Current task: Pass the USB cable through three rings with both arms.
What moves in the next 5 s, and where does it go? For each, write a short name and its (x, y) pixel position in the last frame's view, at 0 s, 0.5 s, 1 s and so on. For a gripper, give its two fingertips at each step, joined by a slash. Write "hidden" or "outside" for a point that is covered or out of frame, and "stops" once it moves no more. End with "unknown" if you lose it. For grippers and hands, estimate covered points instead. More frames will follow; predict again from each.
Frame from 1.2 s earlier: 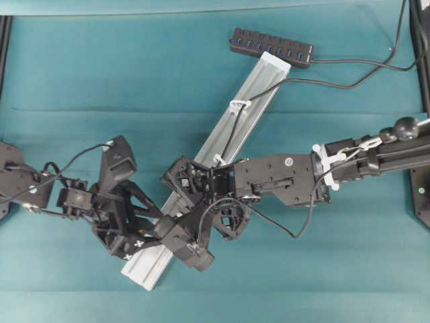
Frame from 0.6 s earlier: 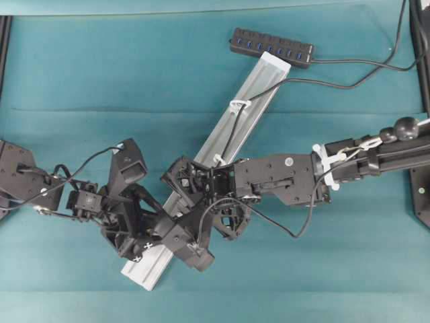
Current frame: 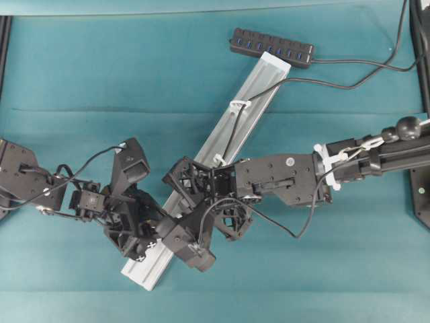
black USB cable: (309, 81) (309, 81) (309, 82) (304, 86) (296, 93) (282, 95) (276, 96) (270, 96) stops
robot's left gripper: (177, 225)/(179, 230) (177, 225)/(178, 230) (175, 226)/(177, 230) (162, 231)/(163, 235) (147, 230)/(148, 234) (137, 226)/(138, 230) (135, 225)/(136, 228) (126, 222)/(126, 225) (125, 222)/(126, 225) (124, 221)/(125, 224) (122, 215)/(126, 230)
robot's right gripper: (187, 212)/(183, 208) (186, 212)/(183, 208) (199, 223)/(169, 192) (199, 208)/(177, 171) (211, 191)/(195, 150) (201, 171)/(193, 126) (202, 164)/(202, 118) stops

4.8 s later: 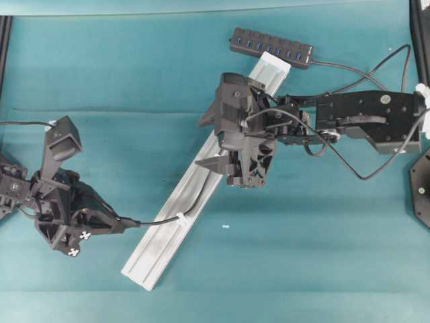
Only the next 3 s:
robot's left gripper: (124, 221)/(125, 224) (119, 207)/(123, 237) (114, 190)/(108, 231) (96, 152)/(90, 196) (75, 129)/(70, 176) (66, 107)/(64, 155) (62, 102)/(61, 150)
robot's right gripper: (199, 165)/(201, 119) (198, 167)/(199, 121) (193, 163)/(195, 116) (202, 163)/(204, 111) (223, 156)/(227, 104) (252, 146)/(256, 92) (270, 145)/(274, 91)

